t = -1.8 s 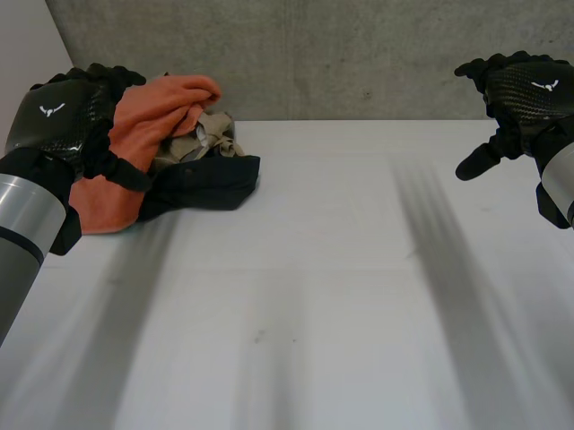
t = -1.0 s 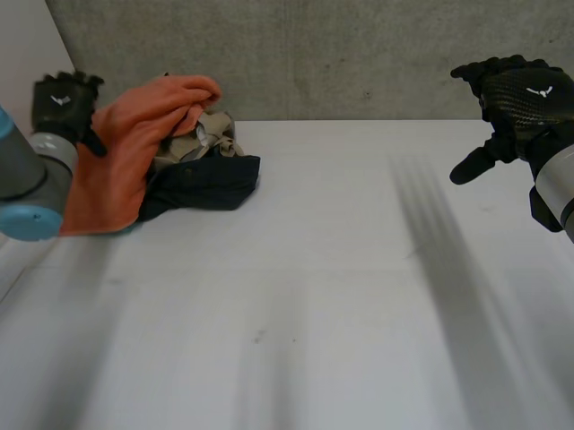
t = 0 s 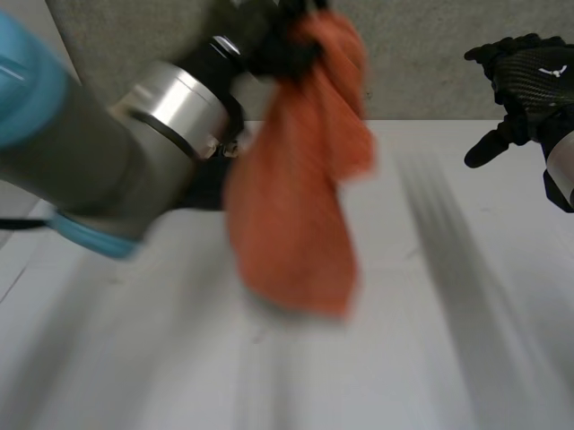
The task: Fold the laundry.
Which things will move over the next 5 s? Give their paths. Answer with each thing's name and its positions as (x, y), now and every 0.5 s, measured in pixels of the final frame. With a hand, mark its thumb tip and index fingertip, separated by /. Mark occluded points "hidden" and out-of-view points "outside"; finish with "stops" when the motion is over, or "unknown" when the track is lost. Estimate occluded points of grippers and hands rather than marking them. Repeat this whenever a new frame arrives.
orange towel: (300, 179) (354, 256) (396, 318) (396, 318) (396, 318) (396, 318) (383, 314) (351, 305) (325, 297) (329, 294) (332, 291)
khaki shorts: (161, 130) (155, 129) (149, 128) (140, 127) (134, 128) stops
dark cargo shorts: (184, 182) (184, 182) (177, 182) (142, 180) (119, 179) stops
left robot hand: (316, 52)/(318, 13) (258, 129)/(274, 76) (204, 186)/(228, 124) (163, 168)/(175, 114) (211, 209)/(228, 145) (336, 291)/(366, 218) (340, 282)/(361, 230) (289, 251)/(308, 196) (247, 242)/(265, 183) (241, 317)/(265, 250) (234, 393)/(265, 318)
right robot hand: (469, 161)/(467, 56) (436, 227)/(417, 136) (411, 279)/(378, 199) (418, 273)/(386, 192) (448, 274)/(410, 195) (467, 272)/(435, 216) (435, 241)/(423, 218) (422, 205)/(410, 182) (414, 183)/(401, 158) (424, 223)/(404, 177) (434, 263)/(408, 196)

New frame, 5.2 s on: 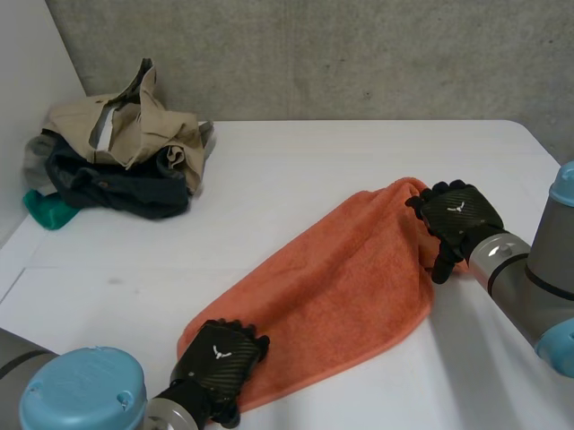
orange towel: (334, 289) (332, 281) (330, 276) (330, 276) (334, 273) (347, 258) (361, 243) (372, 235) (373, 253) (376, 255) (378, 252)
left robot hand: (231, 423)/(265, 345) (227, 375)/(252, 306) (218, 322)/(243, 268) (257, 363)/(291, 295) (265, 327)/(292, 273) (251, 295)/(275, 246) (237, 264)/(258, 219) (226, 241)/(243, 202) (225, 256)/(238, 221) (230, 265)/(239, 230) (222, 257)/(228, 224)
right robot hand: (439, 279)/(409, 203) (437, 283)/(407, 207) (439, 284)/(408, 207) (441, 287)/(411, 210) (442, 289)/(411, 212) (452, 239)/(427, 183) (463, 188)/(443, 153) (473, 164)/(459, 136) (483, 236)/(473, 176) (486, 256)/(477, 232) (510, 233)/(497, 212)

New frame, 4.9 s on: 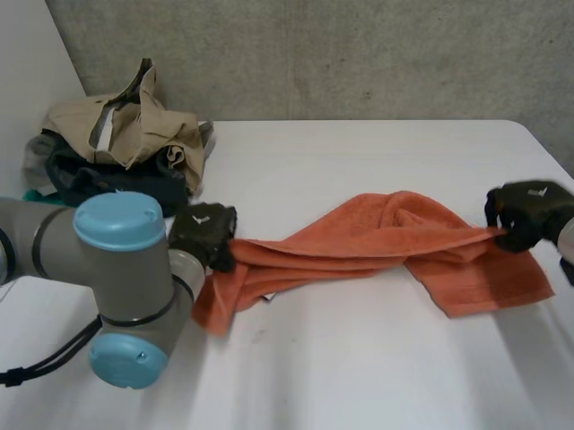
orange towel: (378, 254) (377, 240) (314, 22) (312, 178) (315, 210) (316, 210) (316, 205) (333, 230) (363, 273) (368, 27) (312, 211)
left robot hand: (228, 266)/(231, 235) (197, 219)/(216, 179) outside (170, 269)/(185, 226) (144, 261)/(160, 215) (190, 270)/(204, 228) (178, 256)/(186, 224) (143, 279)/(162, 236) (140, 294)/(170, 245) (128, 18)/(136, 2) (178, 251)/(191, 211)
right robot hand: (501, 243)/(491, 221) (543, 196)/(518, 177) outside (485, 246)/(470, 220) (499, 244)/(484, 220) (501, 251)/(485, 227) (504, 251)/(489, 228) (547, 262)/(536, 238) (572, 273)/(559, 251) outside (520, 210)/(506, 186)

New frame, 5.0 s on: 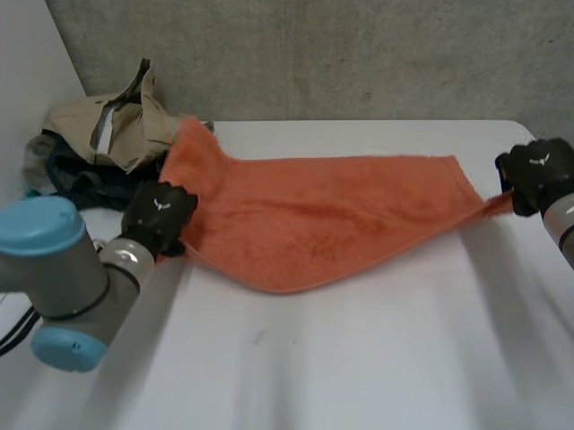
orange towel: (312, 211) (327, 214) (357, 296) (363, 283) (366, 274) (363, 274) (355, 277) (347, 281) (331, 288) (317, 289) (310, 295)
left robot hand: (178, 251)/(191, 211) (145, 276)/(170, 226) (154, 288)/(189, 240) (185, 252)/(211, 205) (201, 241)/(225, 188) (200, 256)/(228, 190) (201, 254)/(229, 181) (203, 252)/(231, 173) (202, 254)/(229, 170) (237, 224)/(260, 129) (257, 314)/(272, 235)
right robot hand: (520, 210)/(506, 186) (561, 251)/(542, 229) (572, 287)/(569, 260) (563, 259)/(545, 208) (564, 261)/(546, 213) (554, 295)/(545, 266) (505, 311)/(487, 265) (456, 327)/(429, 264) (390, 278)/(356, 228) (356, 260)/(325, 176) (366, 307)/(342, 232)

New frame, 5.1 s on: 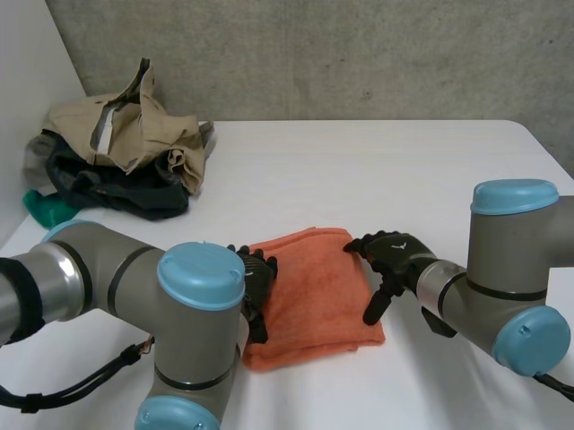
orange towel: (309, 297) (308, 294) (308, 279) (437, 188) (530, 177) (534, 182) stops
khaki shorts: (133, 128) (133, 128) (133, 128) (133, 128) (133, 128) (133, 128) (133, 128) (141, 125) (262, 174) (331, 238) (341, 251)
dark cargo shorts: (117, 179) (117, 179) (117, 179) (117, 179) (117, 179) (117, 179) (117, 179) (118, 178) (119, 167) stops
left robot hand: (259, 339)/(273, 263) (303, 241)/(354, 150) (322, 252)/(383, 163) (325, 244)/(390, 151) (324, 232)/(386, 137) (285, 202)/(332, 111) (137, 168)/(153, 122) (108, 118)/(117, 88) (298, 140)/(319, 91) (327, 189)/(365, 106) (232, 240)/(261, 182)
right robot hand: (370, 319)/(347, 248) (385, 330)/(365, 251) (368, 294)/(349, 245) (472, 197)/(468, 163) (564, 185)/(569, 154) outside (471, 287)/(433, 211) (469, 303)/(431, 226) (486, 279)/(459, 197) (497, 262)/(476, 176) (413, 292)/(395, 224)

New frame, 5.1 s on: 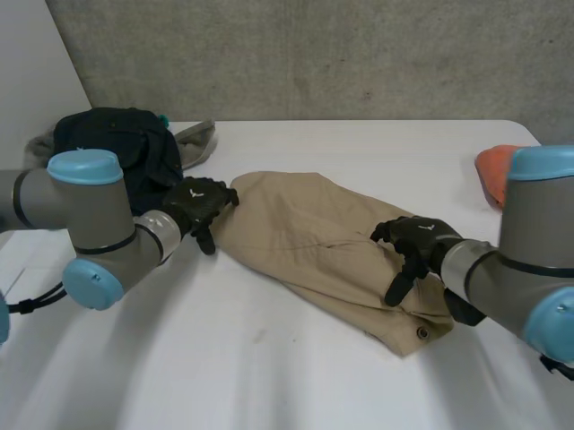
khaki shorts: (341, 251) (345, 239) (339, 101) (330, 197) (319, 253) (312, 253) (311, 253) stops
left robot hand: (209, 250)/(235, 200) (215, 186)/(231, 154) outside (178, 50)/(180, 13) (192, 160)/(200, 83) (238, 313)/(266, 249) (214, 299)/(236, 250) (171, 266)/(190, 221) (276, 327)/(303, 246) (270, 400)/(298, 320) (261, 385)/(284, 327)
right robot hand: (391, 300)/(374, 236) (406, 211)/(392, 179) outside (463, 60)/(467, 18) (384, 169)/(370, 84) (440, 300)/(400, 223) (439, 310)/(400, 235) (442, 306)/(404, 232) (467, 291)/(427, 239) (439, 278)/(419, 255) (444, 282)/(422, 260)

